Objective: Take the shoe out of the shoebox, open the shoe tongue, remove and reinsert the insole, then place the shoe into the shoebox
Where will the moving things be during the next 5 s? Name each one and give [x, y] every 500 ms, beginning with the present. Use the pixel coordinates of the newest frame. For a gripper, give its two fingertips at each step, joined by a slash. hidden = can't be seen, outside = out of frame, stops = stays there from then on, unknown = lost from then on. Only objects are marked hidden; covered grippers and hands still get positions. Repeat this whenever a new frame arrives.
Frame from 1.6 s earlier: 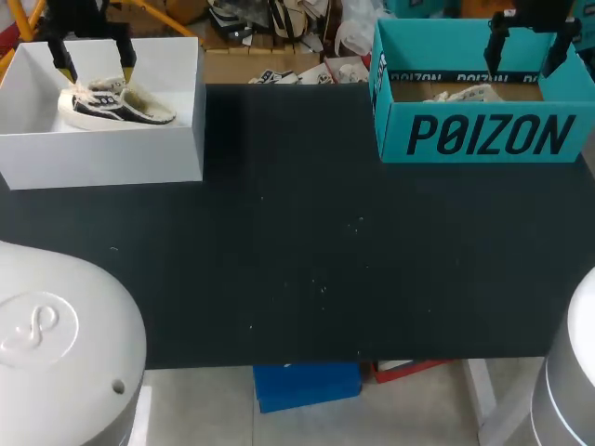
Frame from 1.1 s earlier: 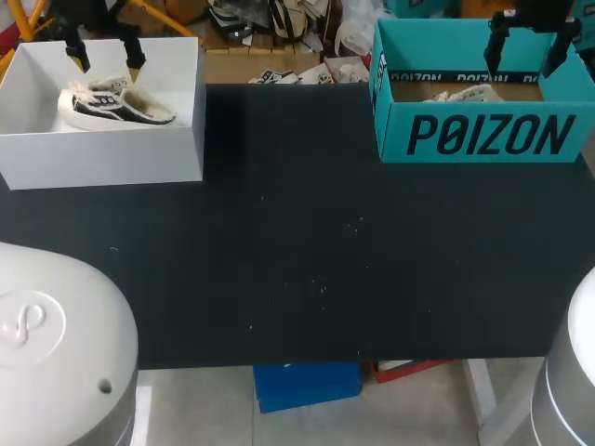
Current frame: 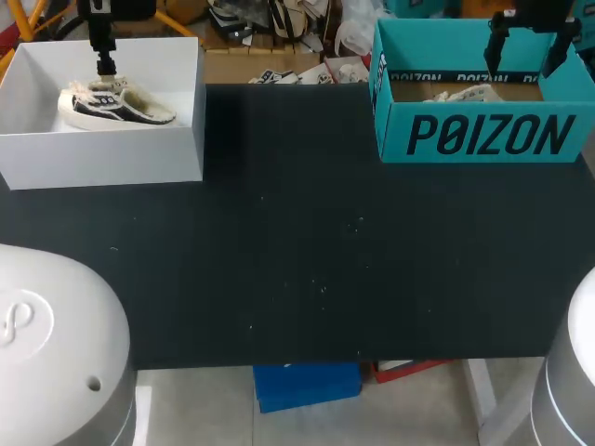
black and white sneaker: [115, 107] [115, 107] [115, 107] [115, 107] [115, 107] [115, 107] [116, 104] [116, 102] [115, 82] [131, 49] [185, 33]
robot's left gripper: [106, 47]/[109, 80] [98, 59]/[95, 88] [88, 72]/[84, 99] [96, 83]/[92, 106] [113, 93]/[110, 110] [114, 108]/[111, 121] [119, 115]/[117, 123] [120, 115]/[120, 115] [122, 89]/[122, 90] [133, 52]/[133, 53] [205, 33]/[205, 34]

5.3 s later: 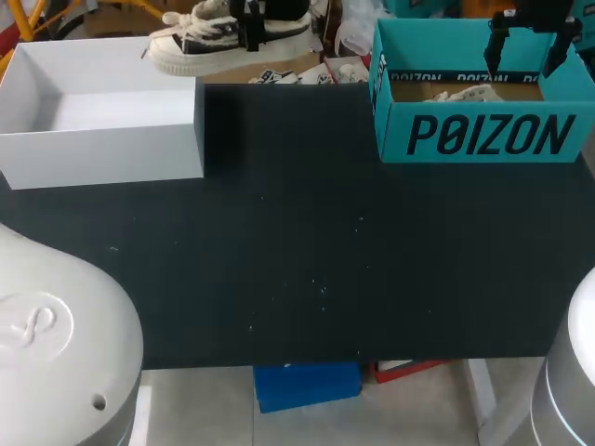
black and white sneaker: [229, 40] [255, 98] [284, 154] [298, 198] [292, 217] stops
robot's left gripper: [247, 46]/[247, 47] [265, 100]/[266, 101] [302, 162]/[302, 163] [316, 205]/[316, 206] [310, 226]/[310, 227] [323, 207]/[323, 233] [315, 173]/[318, 216] [289, 162]/[290, 205] [286, 164]/[287, 207] [262, 178]/[265, 219] [235, 186]/[238, 228]

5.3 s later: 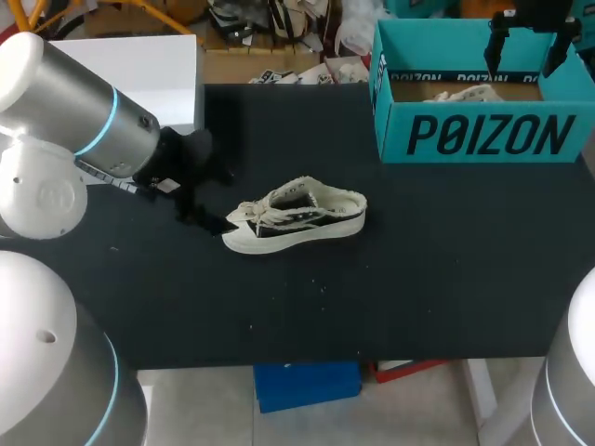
robot's right gripper: [493, 76]/[540, 76] [477, 81]/[517, 70] [485, 89]/[516, 71] [480, 94]/[506, 73] [483, 114]/[493, 90] [481, 110]/[491, 87] [462, 118]/[463, 88] [422, 166]/[424, 128] [420, 166]/[419, 126] [407, 189]/[395, 147] [371, 199]/[356, 159]

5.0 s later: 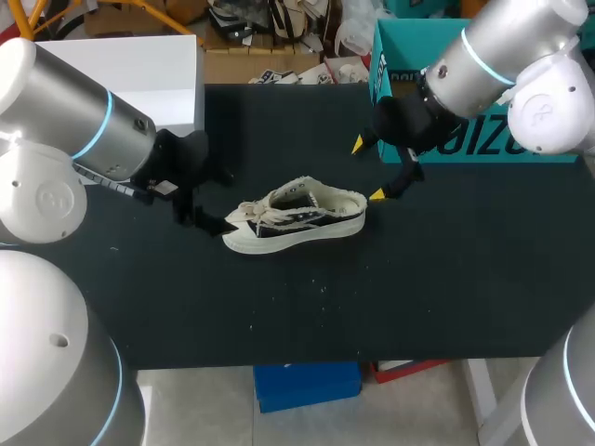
robot's right gripper: [371, 199]/[356, 159] [369, 200]/[355, 161] [363, 211]/[351, 173] [355, 215]/[343, 180] [348, 225]/[337, 191] [342, 230]/[330, 197] [339, 231]/[330, 203] [341, 233]/[333, 204] [337, 243]/[333, 212] stops

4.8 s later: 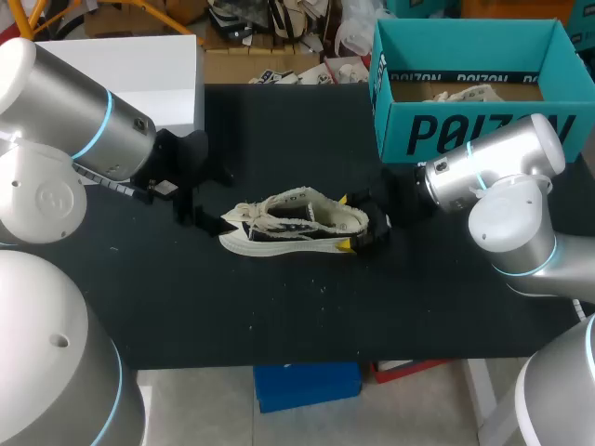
robot's left gripper: [232, 185]/[235, 227] [228, 184]/[241, 221] [234, 181]/[247, 218] [234, 179]/[263, 205] [237, 177]/[268, 203] [225, 175]/[264, 193] [241, 175]/[288, 185] [265, 182]/[312, 195] [276, 189]/[321, 205] [275, 193]/[318, 209] [272, 202]/[313, 219]

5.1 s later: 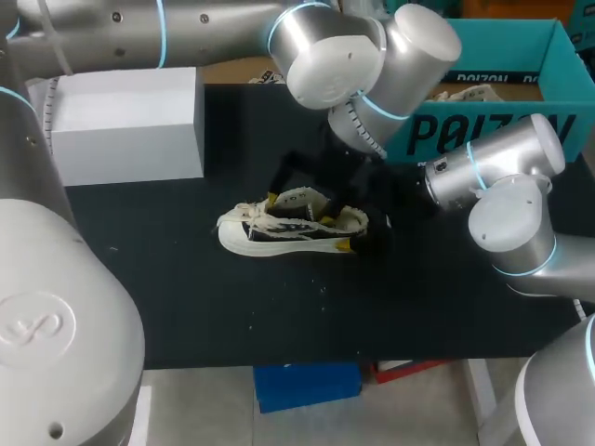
robot's left gripper: [272, 202]/[313, 220] [271, 207]/[304, 222] [283, 214]/[286, 215] [286, 207]/[287, 207] [270, 204]/[271, 204] [250, 208]/[251, 208] [237, 220]/[238, 220] [234, 225]/[235, 225] [211, 219]/[246, 220] [217, 195]/[264, 208] [260, 173]/[290, 193]

